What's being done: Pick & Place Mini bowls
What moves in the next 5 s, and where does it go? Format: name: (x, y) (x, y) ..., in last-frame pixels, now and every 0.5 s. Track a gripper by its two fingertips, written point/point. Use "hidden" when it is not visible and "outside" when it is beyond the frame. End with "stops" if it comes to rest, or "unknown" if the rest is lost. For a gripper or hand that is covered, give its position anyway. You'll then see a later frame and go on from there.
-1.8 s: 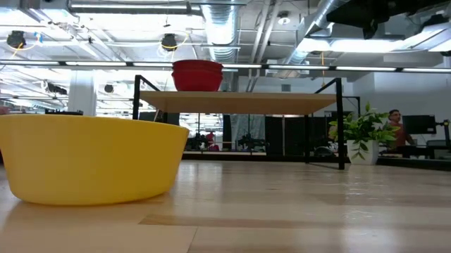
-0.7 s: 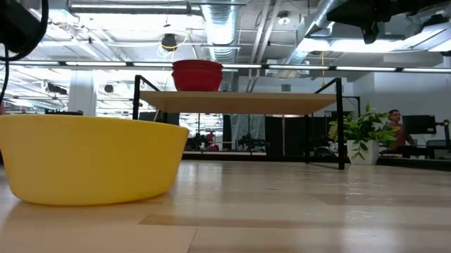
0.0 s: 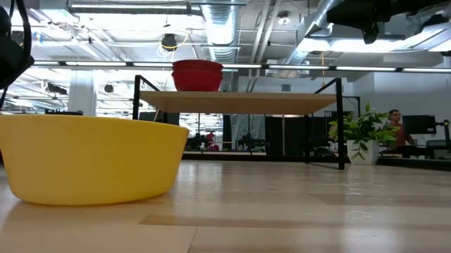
yellow mini bowl: hidden hidden hidden hidden (8, 51) (68, 8) (172, 0) hidden (243, 6) (241, 1) (244, 0)
robot's left gripper: outside outside outside outside outside (39, 17)/(39, 17) outside outside (229, 8)/(229, 8) outside outside
robot's right gripper: (327, 16)/(326, 20) (327, 15)/(326, 19) (327, 15)/(326, 19) outside/(321, 4) outside outside outside outside outside outside outside

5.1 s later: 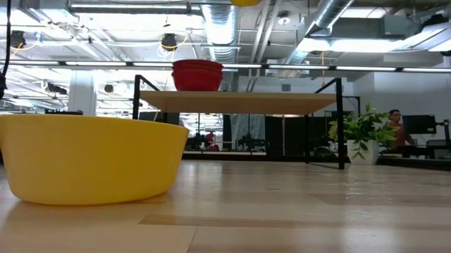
yellow mini bowl: (245, 0) (247, 0) (250, 0) hidden hidden (255, 0) (261, 12) (272, 35) (267, 40) (264, 48) (268, 61)
robot's right gripper: outside outside outside outside outside outside (275, 10)/(275, 10) (288, 38)/(288, 38) (275, 50)/(275, 50) (276, 51)/(276, 51) (284, 72)/(284, 72)

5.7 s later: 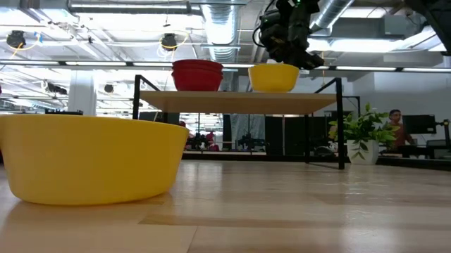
robot's left gripper: outside outside outside outside outside outside outside outside (118, 62)/(121, 49) (85, 117)/(78, 111) (85, 135)/(69, 136)
robot's right gripper: (289, 80)/(289, 80) (286, 84)/(286, 84) (282, 84)/(282, 84) (282, 84)/(283, 84) (282, 83)/(285, 85) (287, 46)/(289, 49) outside outside outside outside outside

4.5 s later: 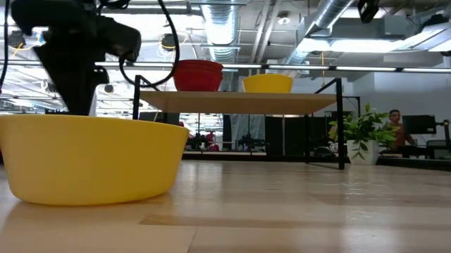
yellow mini bowl: hidden hidden hidden hidden hidden (159, 20) (189, 7) (231, 8) (250, 10) (251, 7) (249, 13)
robot's left gripper: (83, 119)/(75, 114) (85, 135)/(70, 136) (85, 144)/(74, 144) (69, 161)/(67, 161) (78, 104)/(77, 104) (128, 39)/(127, 39) (166, 7)/(165, 8) (212, 9)/(212, 9) (229, 29)/(229, 29) (229, 22)/(228, 23) (225, 28)/(225, 28)
robot's right gripper: outside outside outside outside outside outside outside outside outside outside/(277, 5) (273, 15)/(276, 19)

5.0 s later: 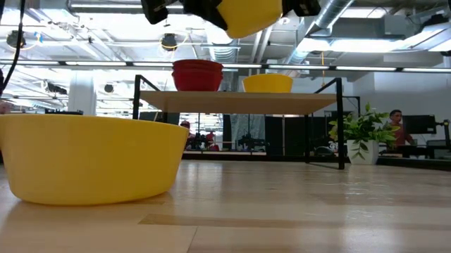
yellow mini bowl: (249, 11) (249, 30) (250, 38) (251, 36) (251, 35) (251, 34) (252, 34) (252, 34) (255, 32) (257, 27) (257, 16)
robot's left gripper: (227, 26)/(226, 26) (222, 44)/(222, 44) (223, 51)/(222, 51) (223, 50)/(222, 50) (223, 49)/(222, 50) (222, 48)/(221, 49) (221, 46)/(221, 47) (222, 47)/(221, 47) (226, 42)/(221, 45) (231, 39)/(213, 48) (235, 38)/(211, 52)
robot's right gripper: (272, 14)/(275, 19) (271, 13)/(274, 17) (271, 32)/(274, 36) (274, 28)/(277, 32) (273, 23)/(280, 34) (271, 32)/(279, 42) (274, 33)/(277, 37) (276, 34)/(276, 34) (278, 33)/(278, 33) (280, 31)/(280, 31) (281, 25)/(281, 25)

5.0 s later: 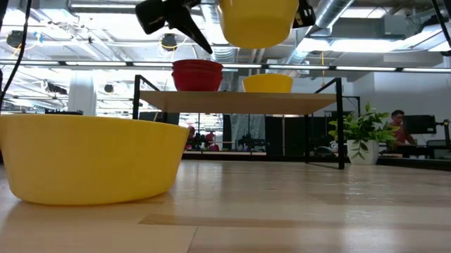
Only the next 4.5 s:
yellow mini bowl: (257, 16) (260, 15) (266, 15) (270, 15) (280, 13) (275, 13) (264, 28) (269, 50) (269, 69) (268, 72)
robot's left gripper: (235, 38)/(211, 52) (237, 37)/(212, 51) (239, 34)/(214, 49) (246, 31)/(212, 53) (236, 1)/(206, 26) outside (148, 10)/outside (137, 47)/(121, 13) (139, 45)/(124, 11) (140, 44)/(125, 9)
robot's right gripper: (281, 25)/(281, 25) (286, 23)/(286, 23) (290, 24)/(290, 24) (298, 24)/(298, 24) (300, 25)/(300, 25) (294, 33)/(294, 33) (277, 36)/(277, 36) (283, 54)/(283, 54) (279, 70)/(279, 70) (279, 72)/(279, 72)

